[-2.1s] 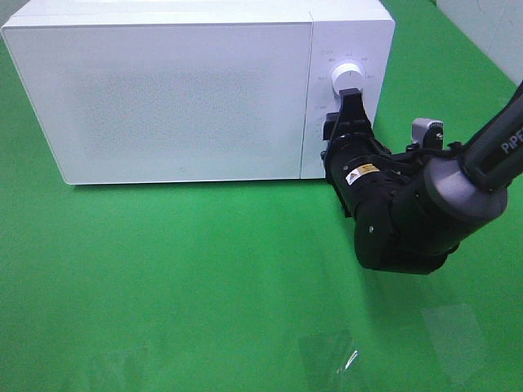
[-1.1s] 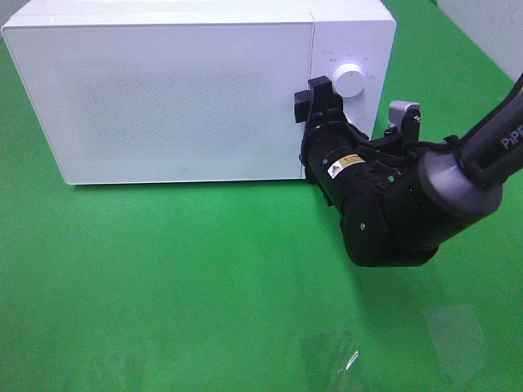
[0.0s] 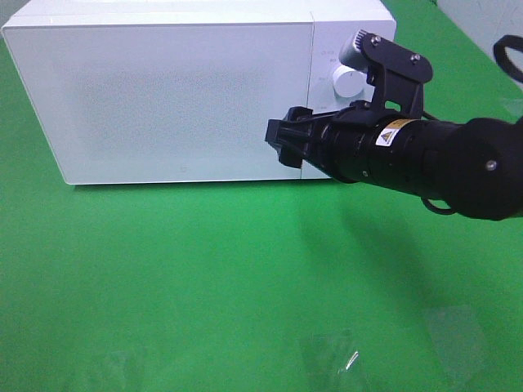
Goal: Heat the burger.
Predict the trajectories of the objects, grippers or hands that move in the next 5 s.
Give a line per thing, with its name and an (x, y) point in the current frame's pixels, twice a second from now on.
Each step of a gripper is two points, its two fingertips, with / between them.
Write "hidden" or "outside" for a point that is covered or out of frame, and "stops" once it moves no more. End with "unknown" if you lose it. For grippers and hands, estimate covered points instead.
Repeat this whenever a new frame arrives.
black robot gripper: (273, 131)/(294, 115) (305, 141)/(330, 116) (363, 166)/(398, 132) (420, 194)/(467, 155) outside outside outside outside outside outside outside

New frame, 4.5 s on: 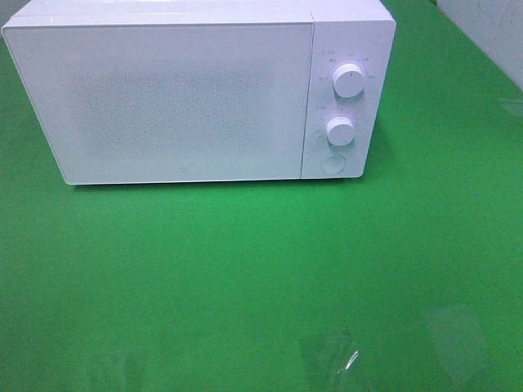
black robot gripper: outside outside outside (477, 110)/(482, 94) (382, 147)/(386, 134) (326, 201)/(338, 173) (346, 157)/(351, 164) (353, 175)/(355, 182) (338, 169)/(339, 176) (337, 162)/(337, 169) (336, 163)/(337, 170)

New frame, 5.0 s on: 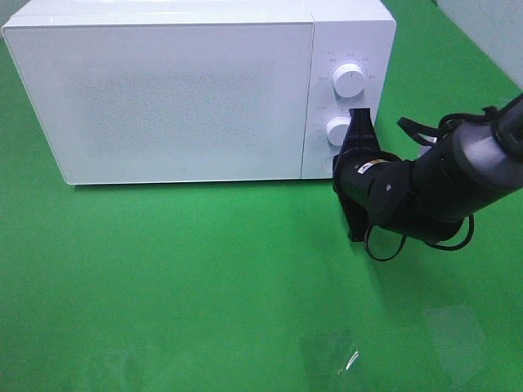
white microwave door: (167, 103) (167, 103) (167, 103) (167, 103) (167, 103) (165, 108) (157, 135) (117, 174) (96, 185) stops
black robot gripper: (336, 163)/(337, 170) (336, 161)/(337, 168) (341, 162)/(342, 169) (333, 160)/(334, 167) (332, 160)/(333, 167) (331, 160)/(332, 167) (329, 158)/(330, 166) (329, 158)/(330, 166) (331, 157)/(332, 164) (315, 155)/(316, 163) (300, 167)/(304, 174)

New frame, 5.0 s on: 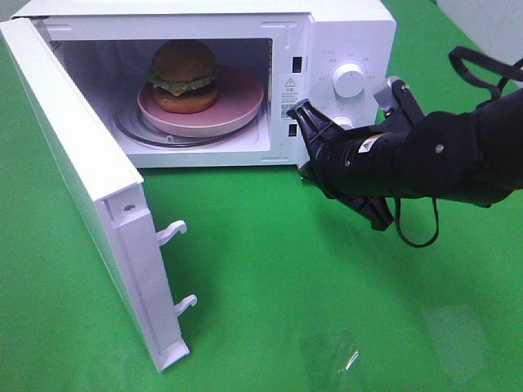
black robot gripper: (300, 167)/(304, 174) (274, 152)/(288, 142) (322, 188)/(333, 144) (360, 173)/(347, 82) (347, 181)/(315, 73) (300, 170)/(275, 77) (253, 160)/(235, 80) (231, 153)/(219, 83) (224, 149)/(220, 86) (218, 144)/(221, 89) (218, 134)/(221, 106)

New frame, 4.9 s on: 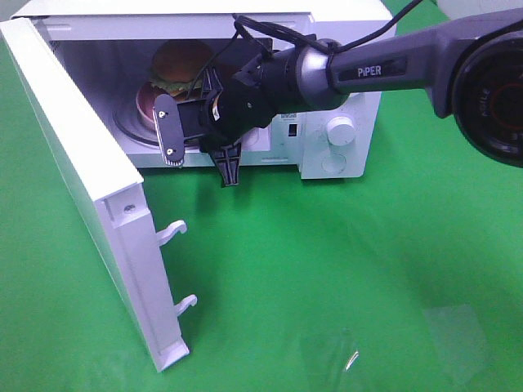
burger: (184, 77) (175, 82) (174, 87) (176, 89) (178, 89) (198, 90) (219, 91) (258, 77) (318, 50) (413, 45) (487, 49)
pink plate: (199, 101) (193, 106) (194, 111) (199, 112) (203, 112) (222, 117) (242, 123) (282, 115) (343, 95) (429, 92) (497, 93)
black robot gripper: (219, 133)/(222, 105) (215, 136)/(218, 114) (220, 136)/(221, 119) (234, 132)/(231, 115) (250, 133)/(244, 115) (275, 139)/(269, 120) (300, 146)/(295, 125) (344, 149)/(340, 125) (403, 150)/(405, 118) (478, 145)/(483, 111) outside

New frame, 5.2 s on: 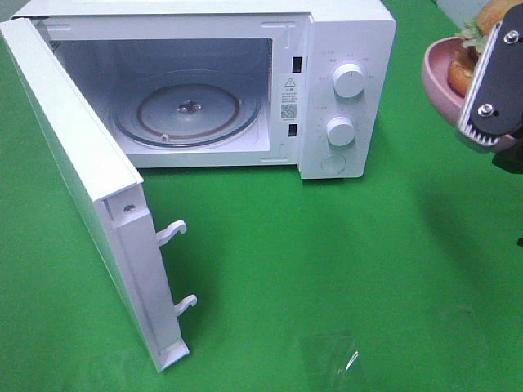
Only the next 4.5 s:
pink plate: (515, 91) (518, 130) hidden hidden hidden (521, 284) (521, 265) stops
black robot gripper: outside outside (507, 200)/(508, 178) (512, 235)/(515, 214) (512, 260)/(518, 244) (499, 274)/(512, 256) (427, 247)/(409, 196) (490, 271)/(519, 252) outside outside

